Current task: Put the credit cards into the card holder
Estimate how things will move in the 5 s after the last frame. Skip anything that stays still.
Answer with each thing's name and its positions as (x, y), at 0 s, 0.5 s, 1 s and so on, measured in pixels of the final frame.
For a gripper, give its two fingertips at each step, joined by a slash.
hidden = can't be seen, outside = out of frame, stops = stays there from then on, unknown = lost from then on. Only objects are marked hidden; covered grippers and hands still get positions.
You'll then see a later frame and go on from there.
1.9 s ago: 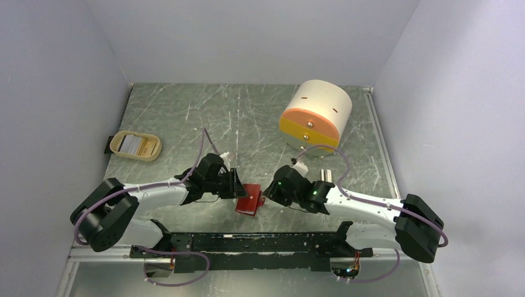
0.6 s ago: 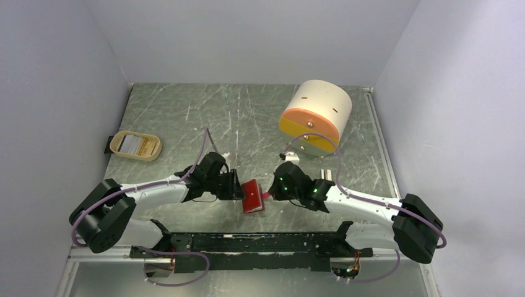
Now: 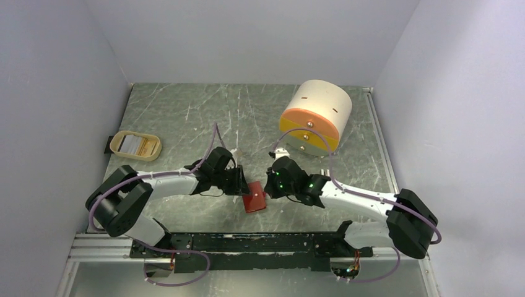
robot's left gripper: (248, 193)/(251, 193) (248, 193)/(252, 192) (244, 186)/(249, 185) (237, 193)/(241, 192) (239, 194)/(243, 193) (240, 195)/(244, 194) (241, 195)/(244, 194) (241, 195)/(244, 194) (242, 192)/(246, 191) (245, 191)/(248, 190) (246, 193)/(250, 192)
robot's right gripper: (266, 189)/(266, 189) (261, 193)/(261, 193) (259, 193)/(259, 193) (257, 192)/(257, 192) (255, 192)/(256, 192) (253, 192)/(253, 192) (251, 193)/(252, 192) (252, 196)/(252, 196) (249, 197)/(254, 195) (254, 192)/(256, 191) (254, 198)/(256, 197)

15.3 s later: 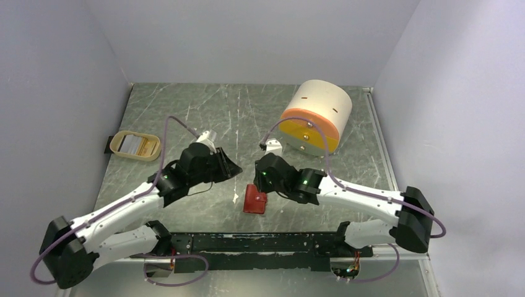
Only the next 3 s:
robot's left gripper: (238, 170)/(241, 169) (206, 144)/(226, 142) (189, 150)/(209, 149) (191, 157)/(211, 155) (194, 156)/(215, 155) (196, 155)/(217, 154) unknown
robot's right gripper: (255, 181)/(260, 180) (260, 162)/(285, 158) (283, 160)/(307, 159) (286, 160)/(309, 161) stops

